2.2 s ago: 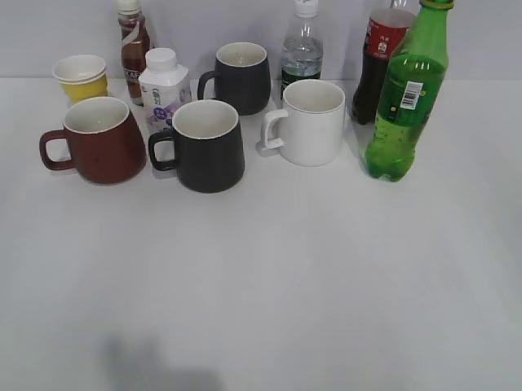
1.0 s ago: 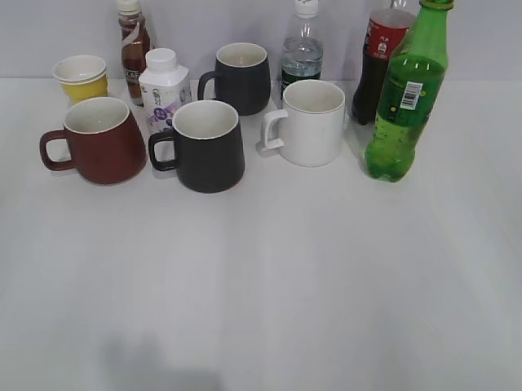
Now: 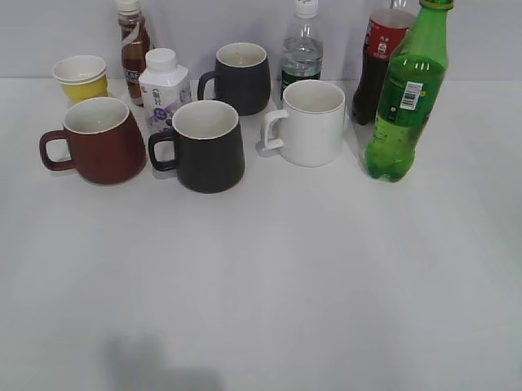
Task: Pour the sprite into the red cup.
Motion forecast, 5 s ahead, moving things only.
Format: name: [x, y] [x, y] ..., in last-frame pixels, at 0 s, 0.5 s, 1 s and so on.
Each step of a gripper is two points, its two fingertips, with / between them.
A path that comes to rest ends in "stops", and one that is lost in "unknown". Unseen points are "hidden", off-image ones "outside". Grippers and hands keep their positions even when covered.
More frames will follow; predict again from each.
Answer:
red mug: [99, 140] [99, 140] [99, 140] [99, 140] [99, 140] [100, 140] [103, 139] [109, 137] [88, 132] [67, 128] [78, 138]
robot's left gripper: outside outside outside [0, 172]/[21, 172] [28, 165]/[54, 168] [42, 144]/[67, 146] [57, 141]/[77, 143] [78, 132]/[88, 134] [72, 128]/[78, 129] [26, 109]/[32, 110] [32, 101]/[38, 104]
robot's right gripper: outside outside outside [511, 100]/outside [510, 100]/outside [510, 99]/outside [508, 100]/outside [510, 102]/outside [464, 119]/[510, 104] [394, 124]/[437, 110] [371, 118]/[409, 109]

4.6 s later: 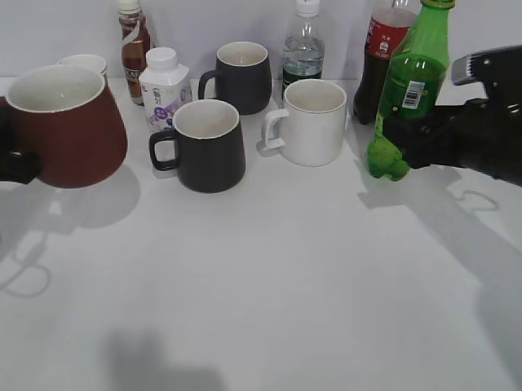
red mug: [61, 126] [86, 145] [158, 206] [209, 201] [243, 193] [277, 185] [290, 189] [301, 202] [306, 210] stops
green Sprite bottle: [409, 93] [409, 87] [410, 83] [414, 23] [395, 40] [376, 56] [374, 74] [376, 87] [376, 92] stops
robot's left gripper: [19, 103]/[26, 105] [54, 108]/[61, 111] [134, 152]/[139, 156] [186, 154]/[191, 158] [226, 144]/[231, 147] [248, 137]/[252, 142] [268, 146]/[272, 150] [275, 152]/[279, 157] [283, 165]/[287, 169] stops
robot's right gripper: [387, 128]/[428, 117] [367, 114]/[404, 105] [372, 106]/[400, 99] [375, 44]/[405, 25] [349, 40]/[372, 8] [343, 96]/[350, 54] [350, 102]/[350, 60] [358, 102]/[354, 62] [360, 101]/[353, 63] [362, 93]/[354, 55] [362, 90]/[355, 53]

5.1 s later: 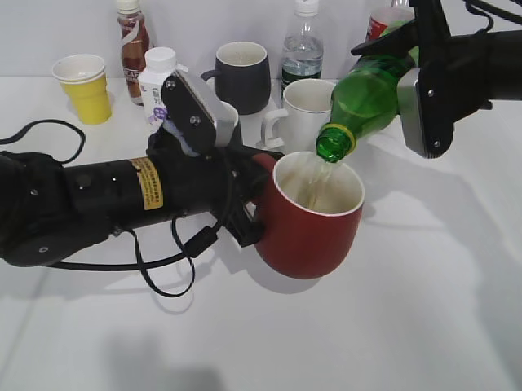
red mug: [306, 213] [306, 213] [306, 213] [306, 213] [306, 213] [290, 169] [252, 113] [127, 63] [76, 71] [89, 106] [99, 130]
green Sprite bottle: [376, 92] [376, 92] [376, 92] [377, 91] [377, 89] [376, 64] [381, 33] [413, 9] [426, 26] [426, 60] [425, 69]
robot's left gripper: [284, 163]/[288, 167] [284, 163]/[288, 167] [284, 163]/[288, 168] [284, 163]/[288, 168] [284, 163]/[288, 168] [282, 148]/[287, 153] [220, 64]/[225, 67] [83, 20]/[89, 22] [29, 58]/[35, 59] [59, 100]/[64, 101] [66, 122]/[71, 123]
robot's right gripper: [362, 90]/[355, 52] [363, 90]/[355, 52] [363, 90]/[355, 52] [364, 89]/[356, 51] [366, 88]/[358, 50] [356, 99]/[357, 58] [347, 59]/[368, 26] outside [398, 20]/[429, 16] [390, 90]/[420, 85] [389, 84]/[419, 78]

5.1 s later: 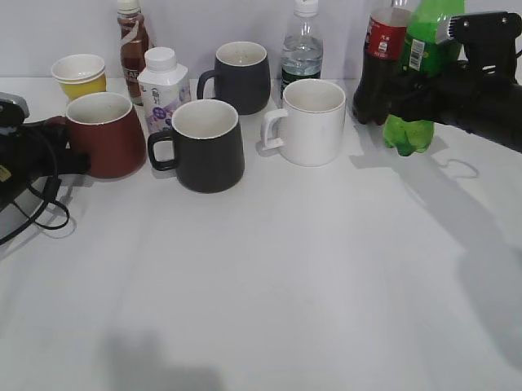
green Sprite bottle: [425, 68] [419, 74] [413, 80] [412, 83] [412, 86] stops
robot's left gripper: [65, 122]/[70, 123] [51, 127]/[73, 130] [29, 137]/[55, 141] [17, 126]/[44, 129] [12, 158]/[40, 159] outside outside stops
robot's right gripper: [389, 84]/[419, 78] [386, 86]/[415, 79] [375, 101]/[402, 94] [367, 112]/[409, 102] [378, 147]/[422, 141] [443, 177]/[490, 177] [519, 264]/outside outside outside stops

